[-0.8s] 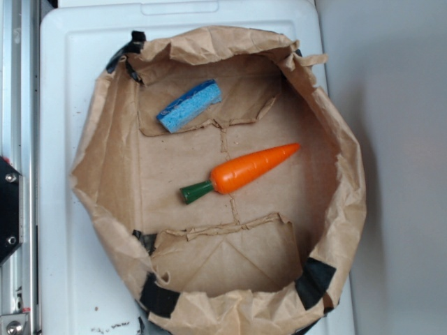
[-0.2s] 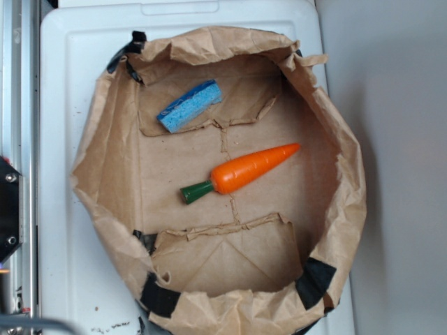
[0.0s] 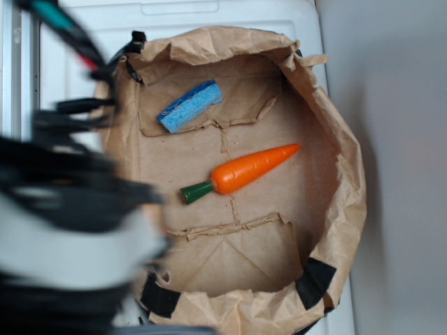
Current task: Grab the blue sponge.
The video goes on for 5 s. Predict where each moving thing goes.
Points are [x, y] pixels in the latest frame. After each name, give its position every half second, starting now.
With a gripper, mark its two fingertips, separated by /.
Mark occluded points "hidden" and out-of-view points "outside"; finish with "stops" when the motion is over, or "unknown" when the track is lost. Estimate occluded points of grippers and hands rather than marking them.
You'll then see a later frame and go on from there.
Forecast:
orange toy carrot: [241, 171] [241, 171] [241, 171] [244, 171] [248, 172] [266, 190] [251, 178] [244, 170] [249, 173] stops
black robot gripper: [119, 255]/[119, 178] [241, 216]/[255, 140] [241, 199]/[255, 125] [237, 181]/[249, 111] [230, 164]/[238, 99] [248, 150]/[258, 92] [267, 145]/[284, 88] [259, 144]/[279, 86] [237, 147]/[255, 84] [193, 143]/[208, 82] [183, 134]/[198, 83]

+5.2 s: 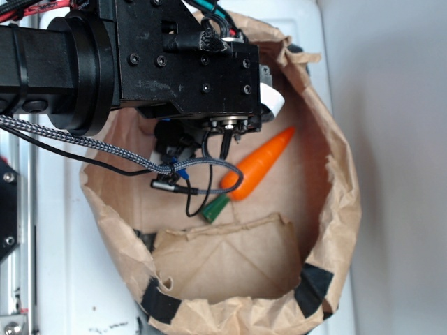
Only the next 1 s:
black robot gripper: [183, 133]/[198, 85] [188, 127]/[195, 99] [210, 129]/[213, 101]

